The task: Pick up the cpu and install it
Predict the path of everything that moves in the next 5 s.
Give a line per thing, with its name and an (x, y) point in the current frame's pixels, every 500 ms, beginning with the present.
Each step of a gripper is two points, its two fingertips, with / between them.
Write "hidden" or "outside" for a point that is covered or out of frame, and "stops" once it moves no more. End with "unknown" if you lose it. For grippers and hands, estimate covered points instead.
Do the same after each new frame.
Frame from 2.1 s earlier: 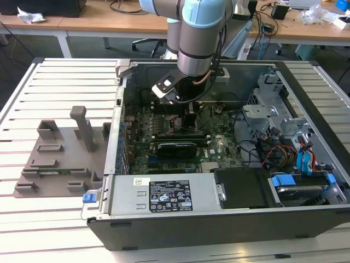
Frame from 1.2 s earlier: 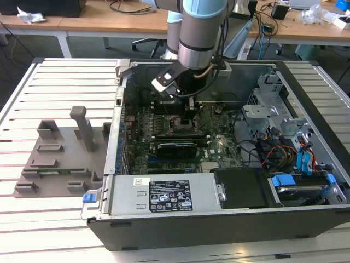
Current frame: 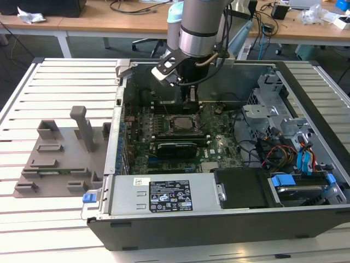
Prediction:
gripper: (184, 116)/(184, 115) (184, 114)/(184, 113) (184, 111)/(184, 111) (185, 108)/(185, 108) (185, 105)/(185, 105) (185, 101)/(185, 101) (186, 99)/(186, 99) stops

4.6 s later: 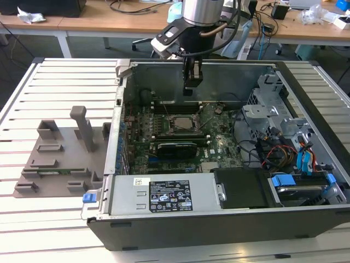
gripper: (186, 99)/(186, 98) (188, 99)/(187, 98) (193, 98)/(193, 98) (198, 98)/(198, 98) (202, 98)/(202, 98) (209, 100)/(209, 100) (210, 102)/(209, 102) (212, 102)/(212, 102) (217, 103)/(217, 102) (220, 103)/(220, 103) (224, 103)/(224, 103)

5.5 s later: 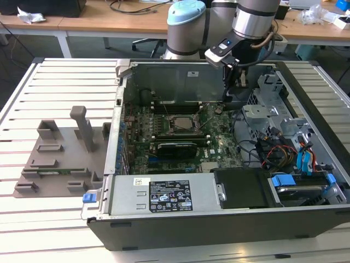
gripper: (226, 104)/(225, 103) (225, 106)/(225, 105) (224, 109)/(224, 108) (223, 110)/(223, 110) (223, 110)/(223, 110) (223, 110)/(223, 110) (222, 110)/(222, 110) (220, 110)/(220, 110) (218, 110)/(218, 110) (215, 111)/(215, 110) (212, 111)/(212, 111)

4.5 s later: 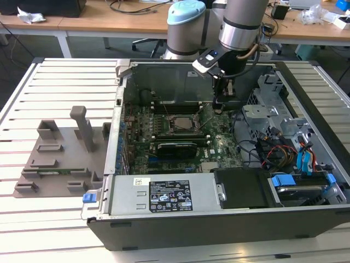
metal CPU socket retention frame: (205, 115) (202, 114) (200, 114) (198, 113) (197, 113) (196, 113) (192, 116) (189, 119) (185, 122) stops
gripper: (215, 111)/(215, 110) (212, 111)/(212, 111) (210, 111)/(210, 111) (208, 111)/(208, 111) (207, 111)/(207, 111) (205, 111)/(205, 111) (204, 111)/(204, 111) (202, 111)/(202, 111) (201, 111)/(201, 111) (199, 111)/(199, 111) (198, 111)/(198, 111)

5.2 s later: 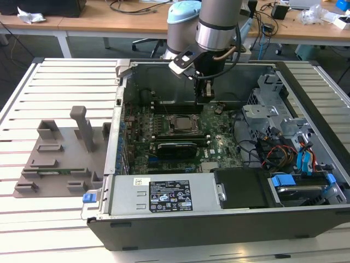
gripper: (197, 112)/(197, 112) (196, 114)/(196, 113) (196, 114)/(196, 114) (196, 115)/(196, 115) (196, 115)/(195, 115) (195, 117)/(195, 117) (191, 118)/(190, 118) (185, 119)/(185, 119) (184, 119)/(184, 119) stops

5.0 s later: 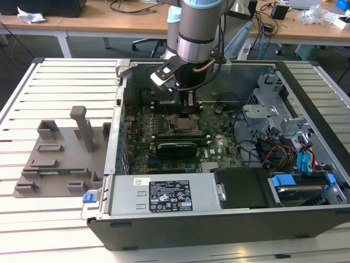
gripper: (182, 120)/(182, 120) (182, 121)/(182, 120) (180, 122)/(180, 122) (178, 124)/(178, 124) (176, 125)/(176, 125) (176, 126)/(176, 126) (176, 126)/(176, 125) (179, 125)/(179, 125) (183, 124)/(183, 124) (186, 123)/(186, 123) (187, 122)/(187, 122)

